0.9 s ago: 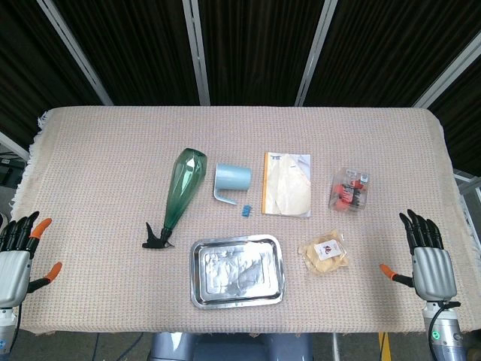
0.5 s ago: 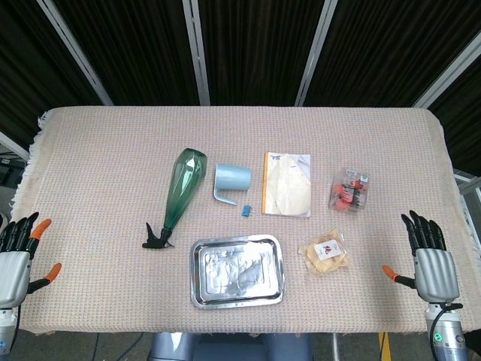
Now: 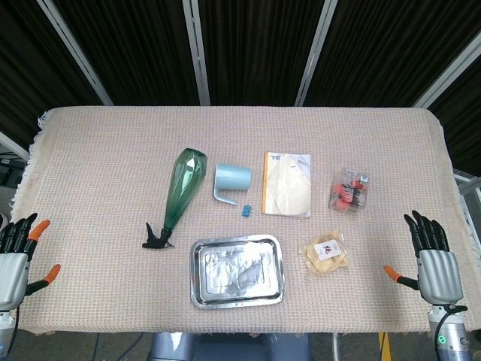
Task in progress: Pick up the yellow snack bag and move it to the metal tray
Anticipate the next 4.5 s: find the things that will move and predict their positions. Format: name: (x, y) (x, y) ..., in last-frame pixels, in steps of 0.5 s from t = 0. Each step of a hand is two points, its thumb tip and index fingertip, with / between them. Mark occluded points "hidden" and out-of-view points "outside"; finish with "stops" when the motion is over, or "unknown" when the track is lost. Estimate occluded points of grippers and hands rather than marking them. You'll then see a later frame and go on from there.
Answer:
yellow snack bag: (325, 253) (325, 253) (325, 253) (325, 253) (325, 253) (319, 258) (283, 257) (247, 267) stops
right hand: (385, 266)/(405, 215) (383, 267)/(402, 216) (357, 269)/(357, 217) (336, 273)/(325, 227) (330, 277)/(315, 240) (326, 274)/(310, 245) (293, 271)/(277, 242) (254, 277)/(233, 247) (272, 261)/(252, 219) (328, 252)/(322, 209)

